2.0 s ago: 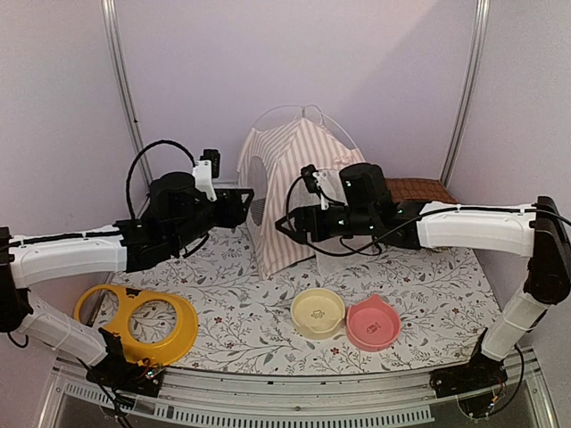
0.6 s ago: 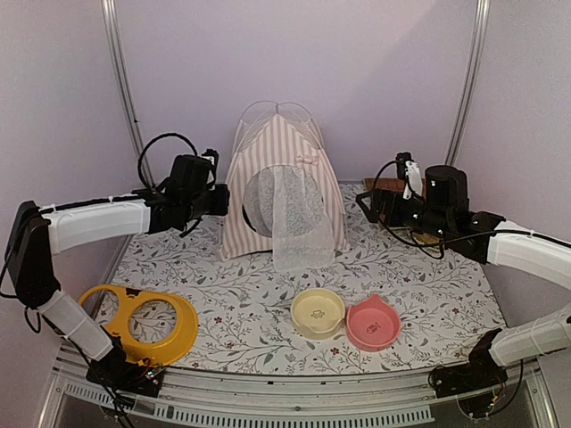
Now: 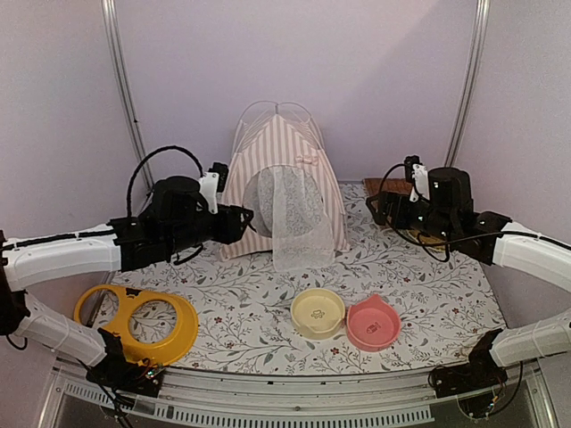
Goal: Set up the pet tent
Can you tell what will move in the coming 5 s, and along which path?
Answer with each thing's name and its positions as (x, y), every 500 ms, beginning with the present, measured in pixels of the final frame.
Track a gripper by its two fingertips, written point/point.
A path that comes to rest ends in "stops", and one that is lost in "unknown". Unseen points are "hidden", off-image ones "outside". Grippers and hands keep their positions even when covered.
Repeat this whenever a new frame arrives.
pink striped pet tent: (283, 191) (283, 191) (270, 187) stops
brown and green patterned cushion mat: (416, 202) (416, 202) (416, 202) (416, 202) (416, 202) (416, 203) (417, 203) (417, 203) (419, 180) (398, 124) (357, 81)
robot's left gripper: (232, 210)/(251, 213) (233, 220)/(250, 220) (203, 212)/(219, 210) (196, 228)/(213, 224) (168, 294)/(186, 284) (166, 305)/(185, 293) (169, 291)/(189, 280) (170, 274)/(190, 264) (177, 263)/(198, 254) (218, 232)/(235, 225) (252, 201)/(263, 191)
robot's right gripper: (368, 201)/(398, 204) (363, 211)/(394, 215) (356, 216)/(386, 217) (346, 224)/(375, 221) (338, 255)/(366, 251) (378, 232)/(407, 237) (376, 201)/(405, 198) (379, 218)/(402, 208) (400, 188)/(401, 188) (417, 104)/(418, 104) (419, 70)/(419, 70)

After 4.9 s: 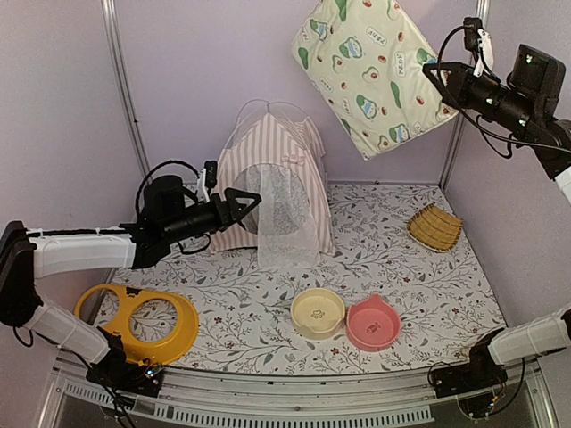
brown and green patterned cushion mat: (373, 70) (320, 112) (315, 144) (295, 203) (280, 269) (271, 284) (269, 280) (271, 278) (244, 254) (186, 209) (167, 194)
cream pet bowl: (318, 313) (318, 313) (318, 313) (318, 313) (315, 325) stops
robot's left gripper: (247, 208)/(260, 199) (257, 181)/(267, 173) (254, 171)/(254, 170) (274, 195)/(274, 195) (257, 281)/(259, 280) (239, 297)/(248, 292) (239, 284)/(249, 277) (244, 276)/(249, 273) (224, 254)/(224, 254) (164, 217)/(165, 217) (128, 179)/(128, 179)
robot's right gripper: (424, 68)/(425, 68) (384, 115)/(385, 116) (379, 142)/(379, 142) (315, 218)/(316, 218) (282, 305)/(283, 305) (276, 300)/(277, 300) (271, 299)/(271, 299) (269, 299)/(270, 298) (262, 266)/(286, 261) (268, 236)/(297, 233) (256, 237)/(286, 236)

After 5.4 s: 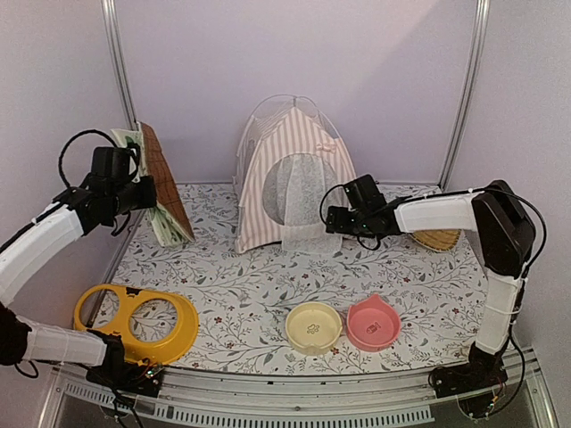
pink striped pet tent: (295, 181) (299, 183) (302, 185) (302, 186) (310, 189) (295, 187) (285, 186) (286, 186) (290, 191) (286, 197) (277, 198)
brown and green patterned cushion mat: (158, 185) (185, 189) (212, 194) (214, 186) (212, 206) (210, 233) (221, 268) (236, 280) (258, 284) (275, 276) (272, 250)
robot's left gripper: (150, 190)/(150, 190) (210, 195)/(210, 195) (215, 196)/(215, 196) (196, 181)/(197, 181) (190, 206)/(191, 206) (175, 227)/(175, 227) (198, 266)/(198, 266) (213, 276)/(214, 276) (238, 273)/(238, 273) (256, 260)/(256, 260) (255, 217)/(256, 217)
robot's right gripper: (324, 223)/(352, 226) (291, 200)/(323, 201) (288, 207)/(318, 206) (301, 202)/(301, 202) (295, 183)/(295, 183) (280, 205)/(280, 205) (279, 212)/(279, 212) (273, 192)/(273, 192) (254, 167)/(254, 167) (244, 171)/(244, 171) (235, 186)/(235, 186)

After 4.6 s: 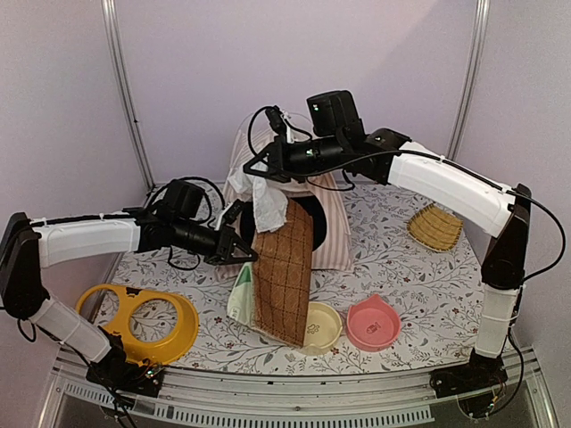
pink striped pet tent: (285, 198) (276, 198) (272, 198) (273, 197) (270, 197) (270, 197) (271, 197) (275, 195) (257, 180) (250, 170) (233, 180)
brown and green patterned cushion mat: (277, 275) (272, 246) (268, 230) (267, 234) (268, 234) (268, 233) (271, 231) (278, 223) (259, 206) (244, 189) (237, 198)
robot's left gripper: (256, 258)/(256, 258) (254, 210)/(255, 209) (248, 196)/(249, 196) (242, 200)/(261, 202) (219, 202)/(240, 203) (217, 279)/(237, 281) (241, 279)/(260, 277) (258, 250)/(259, 250) (247, 228)/(247, 227) (222, 212)/(223, 212) (225, 216)/(225, 216)
robot's right gripper: (244, 171)/(244, 171) (236, 193)/(236, 193) (242, 212)/(242, 212) (244, 218)/(244, 218) (253, 217)/(253, 217) (249, 203)/(249, 203) (247, 201)/(247, 201) (245, 203)/(245, 203) (241, 213)/(241, 213) (247, 226)/(247, 226) (294, 214)/(325, 206)

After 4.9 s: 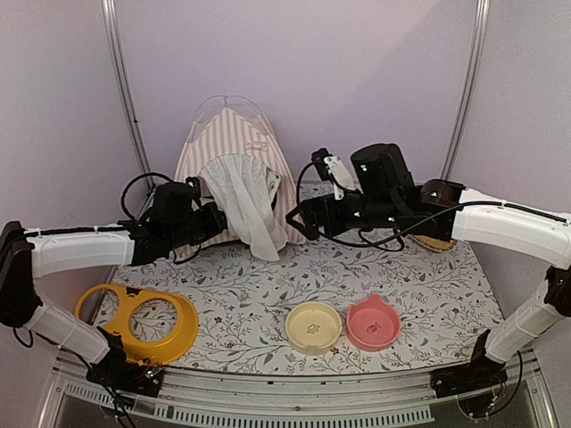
pink striped pet tent: (234, 180) (231, 180) (229, 179) (252, 182) (276, 191) (287, 194) (287, 194) (288, 195) (292, 194) (294, 193) (296, 192)
brown and green patterned cushion mat: (237, 198) (235, 198) (232, 196) (251, 207) (271, 223) (282, 226) (282, 226) (282, 226) hidden hidden (293, 224)
robot's left gripper: (225, 216)/(226, 216) (223, 216)/(224, 216) (222, 213)/(222, 213) (219, 202)/(220, 202) (238, 229)/(239, 229) (235, 233)/(248, 231) (232, 227)/(242, 226) (302, 239)/(307, 238) (288, 227)/(302, 226) (252, 211)/(259, 211) (270, 223)/(281, 223)
robot's right gripper: (288, 218)/(319, 209) (295, 213)/(320, 205) (280, 207)/(288, 204) (289, 222)/(289, 222) (298, 251)/(298, 251) (305, 253)/(305, 253) (306, 253)/(306, 253) (307, 255)/(308, 255) (320, 246)/(320, 245) stops

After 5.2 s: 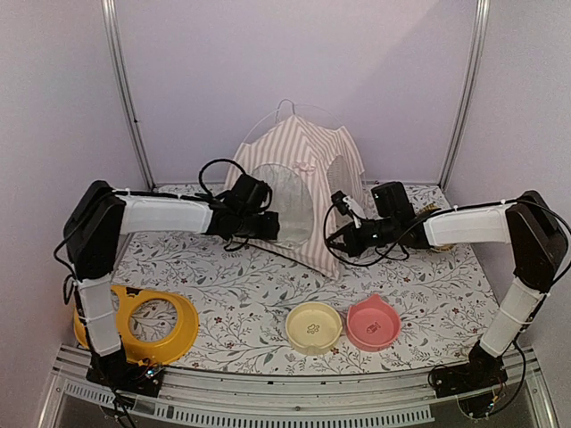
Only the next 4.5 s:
pink striped pet tent: (297, 192) (303, 189) (304, 185) (304, 182) (302, 188) (294, 190) (291, 190) (289, 189) (283, 188) (265, 186)
brown and green patterned cushion mat: (293, 224) (298, 218) (299, 215) (302, 213) (305, 219) hidden hidden hidden hidden (270, 217)
robot's left gripper: (259, 226)/(277, 227) (210, 210)/(229, 208) (232, 201)/(247, 201) (255, 207)/(255, 208) (268, 224)/(269, 224) (262, 223)/(263, 223) (256, 228)/(256, 228) (255, 226)/(255, 226) (252, 224)/(252, 224) (223, 220)/(223, 220)
robot's right gripper: (328, 243)/(328, 243) (345, 238)/(350, 236) (345, 214)/(360, 209) (320, 219)/(330, 218) (285, 223)/(290, 224) (283, 242)/(297, 242) (278, 215)/(303, 206) (285, 212)/(314, 207) (282, 203)/(296, 202) (276, 181)/(276, 181)

